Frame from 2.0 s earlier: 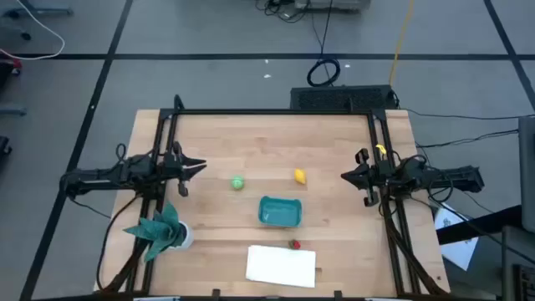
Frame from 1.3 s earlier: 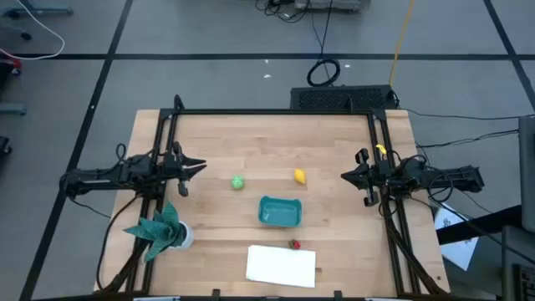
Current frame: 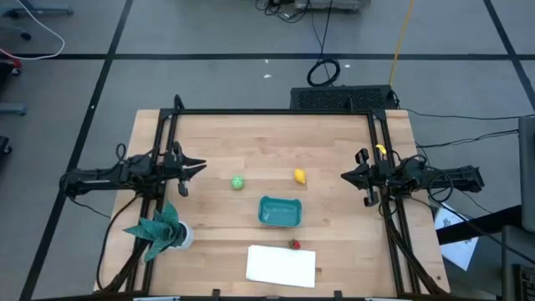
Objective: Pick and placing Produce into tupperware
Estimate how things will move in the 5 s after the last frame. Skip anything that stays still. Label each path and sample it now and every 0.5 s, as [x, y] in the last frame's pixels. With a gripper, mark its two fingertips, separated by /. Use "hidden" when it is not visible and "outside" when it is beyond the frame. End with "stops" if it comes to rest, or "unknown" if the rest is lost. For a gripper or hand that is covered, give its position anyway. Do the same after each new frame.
robot's left gripper: [206, 161]/[207, 165] [206, 161]/[207, 165] [205, 160]/[206, 164] [205, 159]/[205, 163] [205, 160]/[206, 164] [205, 160]/[206, 164] [205, 159]/[206, 163] [202, 153]/[203, 156] [203, 139]/[204, 143] [225, 136]/[226, 140] [238, 130]/[238, 134]

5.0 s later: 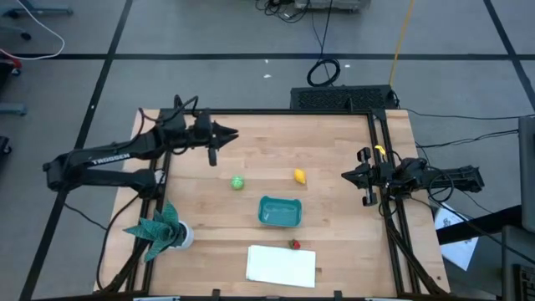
robot's left gripper: [238, 130]/[238, 134] [249, 131]/[249, 135] [249, 145]/[247, 149] [246, 143]/[245, 147] [239, 143]/[238, 147] [240, 148]/[239, 152] [237, 153]/[236, 157] [238, 155]/[236, 159] [238, 156]/[237, 160] [239, 157]/[237, 163] [240, 150]/[236, 167]

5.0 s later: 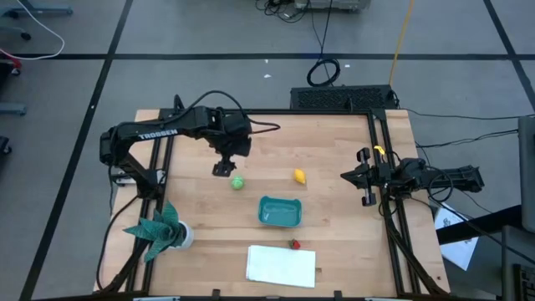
robot's left gripper: [240, 150]/[236, 167] [244, 152]/[239, 171] [243, 163]/[237, 182] [243, 172]/[238, 190] [243, 175]/[238, 193] [242, 172]/[237, 190] [241, 173]/[236, 190] [241, 174]/[236, 191] [242, 175]/[237, 192] stops

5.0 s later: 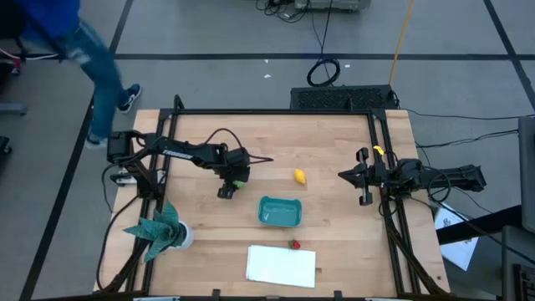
green toy cabbage: [239, 181] [242, 179] [244, 174] [247, 168] [246, 162] [243, 156] [242, 155] [246, 159] [255, 168] [265, 176] [273, 185]
robot's left gripper: [242, 179]/[238, 190] [244, 175]/[240, 187] [246, 171]/[242, 182] [251, 163]/[247, 175] [251, 157]/[247, 170] [248, 150]/[244, 163] [247, 149]/[244, 162] [250, 154]/[247, 167] [260, 163]/[258, 177] [270, 172]/[267, 186] [278, 182]/[274, 195]

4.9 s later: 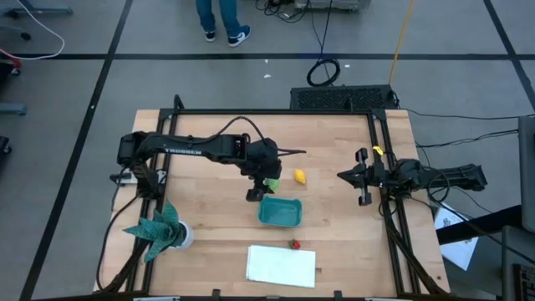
green toy cabbage: [273, 183] [274, 193] [275, 203] stops
robot's left gripper: [277, 179]/[273, 192] [278, 195]/[273, 207] [281, 200]/[274, 212] [281, 207]/[274, 218] [281, 205]/[273, 216] [280, 206]/[272, 216] [280, 208]/[271, 217] [280, 205]/[271, 215] stops

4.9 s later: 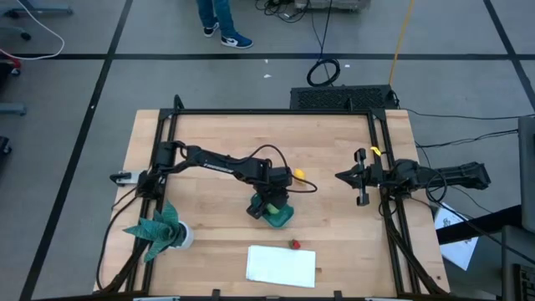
robot's left gripper: [281, 203]/[270, 215] [282, 201]/[271, 213] [282, 199]/[272, 212] [288, 195]/[277, 208] [285, 180]/[283, 184] [284, 179]/[284, 179] [283, 177]/[283, 177] [278, 182]/[278, 182] [275, 183]/[275, 183] [271, 187]/[271, 187] [269, 191]/[269, 191]

